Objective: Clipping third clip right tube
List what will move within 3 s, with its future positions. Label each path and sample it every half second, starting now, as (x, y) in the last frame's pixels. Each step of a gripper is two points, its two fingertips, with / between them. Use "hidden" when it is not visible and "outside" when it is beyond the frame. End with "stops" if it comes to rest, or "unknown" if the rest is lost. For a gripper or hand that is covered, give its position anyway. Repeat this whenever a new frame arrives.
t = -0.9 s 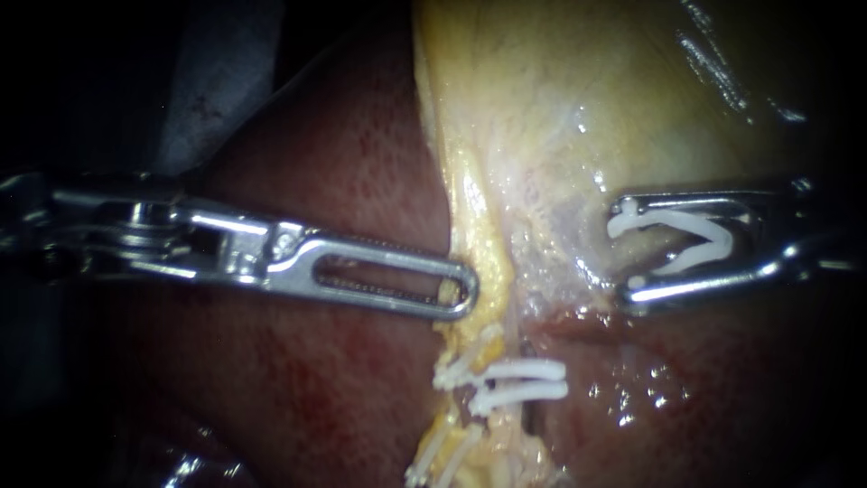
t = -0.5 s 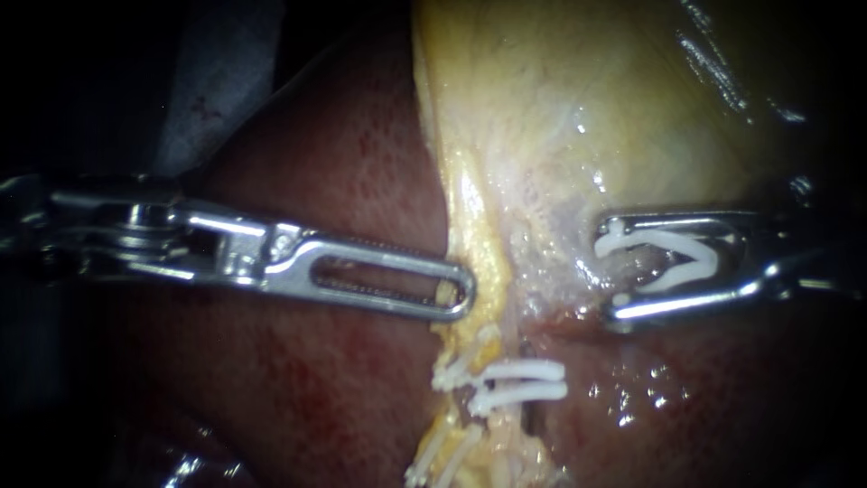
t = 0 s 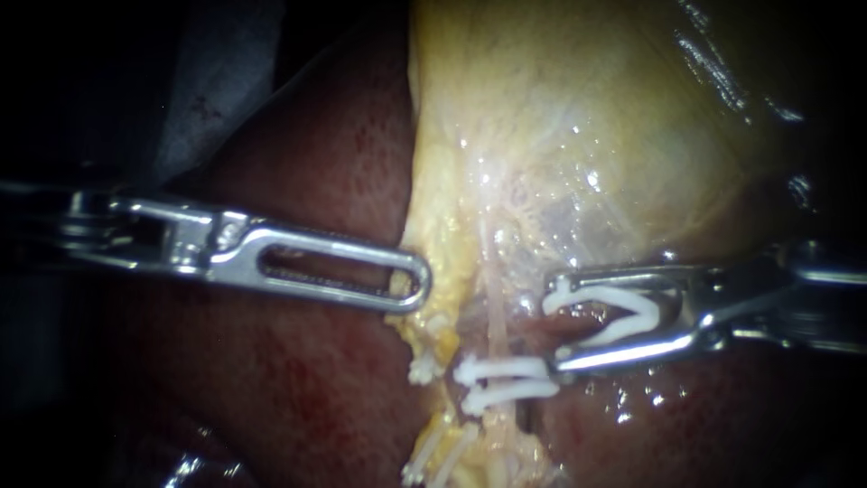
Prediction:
white surgical clip: (604, 323) (553, 341) (522, 345) (506, 337) (483, 333) (483, 317) (484, 306)
gallbladder: (583, 146) (571, 146) (561, 146) stops
left gripper: (431, 283)/(421, 277) (403, 286)/(393, 280) (384, 289)/(375, 283) stops
right gripper: (549, 282)/(554, 366) (506, 304)/(497, 380) (478, 310)/(468, 380) (458, 304)/(459, 373) (435, 309)/(432, 369) (434, 307)/(427, 343) (433, 305)/(424, 327)

